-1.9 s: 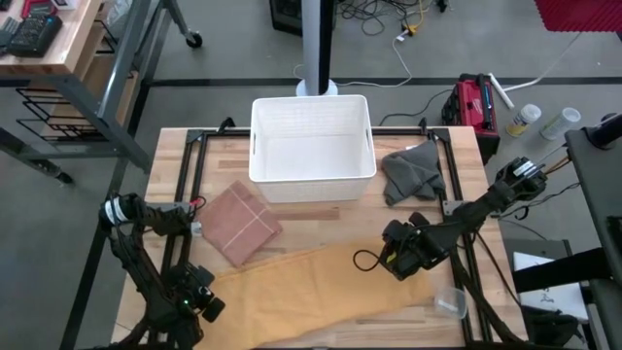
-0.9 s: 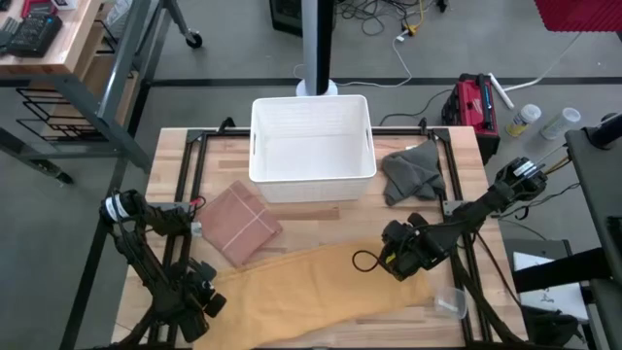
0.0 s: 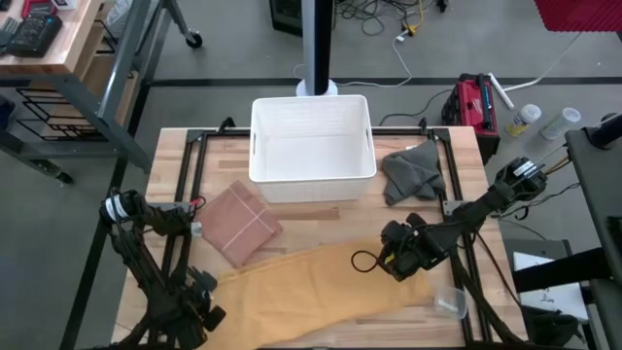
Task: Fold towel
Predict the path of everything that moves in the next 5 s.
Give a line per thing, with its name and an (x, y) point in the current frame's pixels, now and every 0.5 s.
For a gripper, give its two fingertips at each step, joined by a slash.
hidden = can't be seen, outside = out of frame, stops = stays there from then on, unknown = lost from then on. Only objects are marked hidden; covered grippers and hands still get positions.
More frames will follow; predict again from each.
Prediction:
right gripper: (393, 243)/(390, 248) (392, 242)/(389, 247) (391, 242)/(384, 253) (390, 241)/(379, 258) (399, 248)/(384, 267) (390, 240)/(376, 260) (377, 241)/(366, 262) (379, 239)/(369, 256) (380, 241)/(375, 250) (379, 243)/(376, 248) (391, 246)/(387, 250)

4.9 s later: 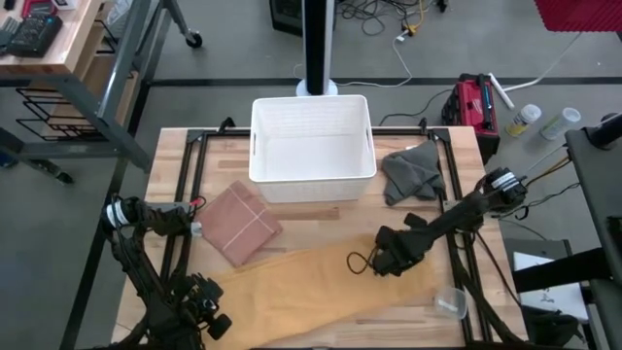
right gripper: (389, 242)/(385, 246) (398, 263)/(394, 266) (399, 272)/(395, 275) (401, 281)/(396, 283) (402, 290)/(398, 292) (397, 292)/(392, 294) (398, 287)/(394, 289) (398, 256)/(394, 258) (395, 236)/(387, 240) (403, 236)/(387, 241) (409, 251)/(387, 256)

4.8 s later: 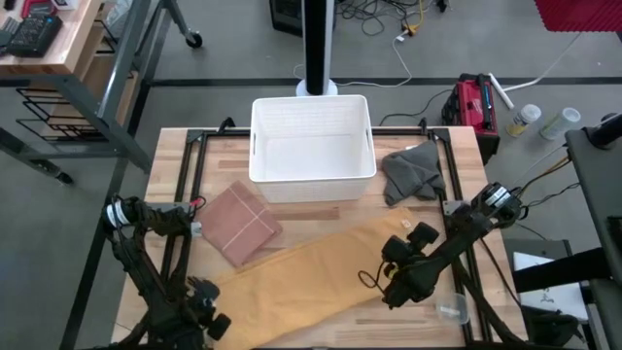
yellow towel: (316, 281) (316, 281) (315, 282) (311, 286) (305, 290) (303, 291) (302, 291) (299, 291) (293, 292) (286, 293) (274, 296)
left gripper: (202, 283)/(215, 294) (209, 290)/(224, 304) (214, 293)/(228, 307) (209, 282)/(214, 285) (215, 277)/(225, 287) (246, 264)/(268, 291) (276, 253)/(295, 284) (298, 244)/(314, 273) (294, 243)/(301, 250) (292, 245)/(297, 247) (279, 245)/(284, 247)
right gripper: (407, 244)/(386, 249) (412, 261)/(389, 266) (412, 277)/(392, 281) (402, 283)/(395, 285) (404, 271)/(396, 280) (412, 243)/(401, 266) (407, 239)/(397, 263) (399, 238)/(391, 262) (386, 242)/(380, 264) (366, 247)/(363, 263) (355, 258)/(354, 263)

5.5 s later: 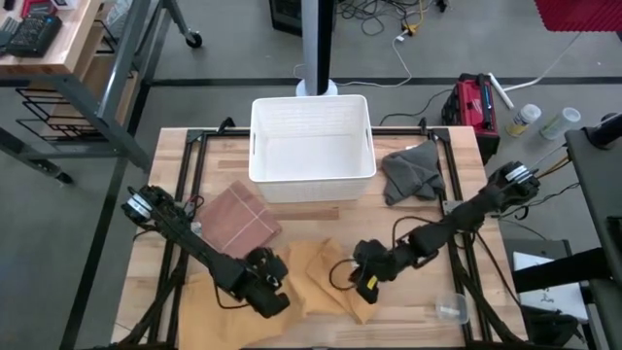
left gripper: (260, 250)/(278, 266) (270, 253)/(287, 269) (279, 256)/(293, 269) (285, 255)/(290, 258) (285, 255)/(290, 258) (285, 255)/(290, 258) (285, 255)/(290, 258) (285, 255)/(290, 258) (285, 255)/(290, 258) (287, 260)/(292, 262) (288, 261)/(293, 262)
right gripper: (359, 254)/(357, 271) (360, 270)/(350, 284) (360, 282)/(345, 293) (358, 277)/(342, 290) (350, 275)/(334, 288) (343, 272)/(331, 283) (337, 275)/(331, 281) (333, 275)/(329, 279) (341, 271)/(337, 275) stops

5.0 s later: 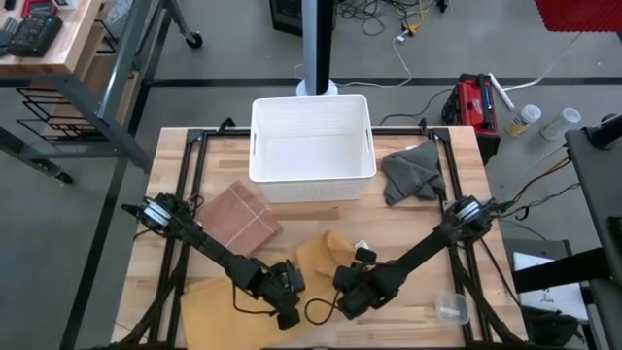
yellow towel: (275, 296) (273, 296) (272, 297) (272, 297) (272, 297) (274, 297) (279, 293) (283, 291) (280, 290) (268, 297) (263, 299)
left gripper: (288, 261)/(293, 262) (288, 262)/(293, 264) (288, 263)/(293, 265) (288, 263)/(293, 265) (288, 263)/(293, 265) (270, 273)/(283, 284) (274, 264)/(290, 280) (279, 255)/(297, 274) (264, 264)/(283, 287) (204, 306)/(231, 326) (197, 318)/(226, 338)
right gripper: (344, 270)/(340, 274) (341, 273)/(337, 277) (340, 273)/(336, 277) (341, 270)/(337, 274) (342, 267)/(338, 271) (344, 254)/(340, 258) (341, 251)/(339, 255) (338, 248)/(337, 253) (325, 248)/(325, 253) (281, 280)/(282, 284) (251, 283)/(252, 287)

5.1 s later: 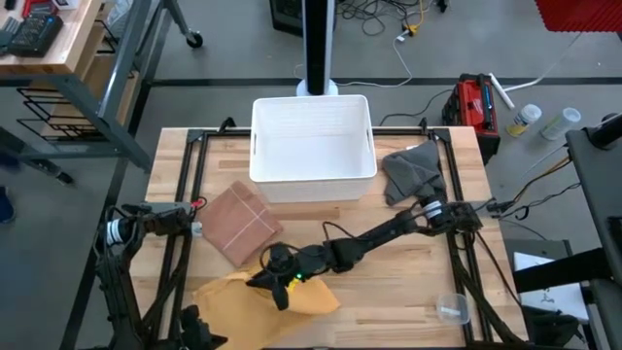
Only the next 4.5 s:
left gripper: (197, 319)/(227, 339) (189, 322)/(218, 344) (188, 323)/(218, 345) (194, 318)/(224, 339) (213, 314)/(240, 330) (223, 312)/(248, 325) (222, 314)/(244, 324) (222, 320)/(233, 325) (209, 335)/(216, 337) (201, 340)/(208, 342)
right gripper: (246, 282)/(247, 286) (231, 294)/(232, 298) (228, 297)/(231, 306) (240, 297)/(241, 315) (263, 302)/(261, 323) (277, 308)/(273, 328) (281, 311)/(276, 327) (280, 314)/(277, 322) stops

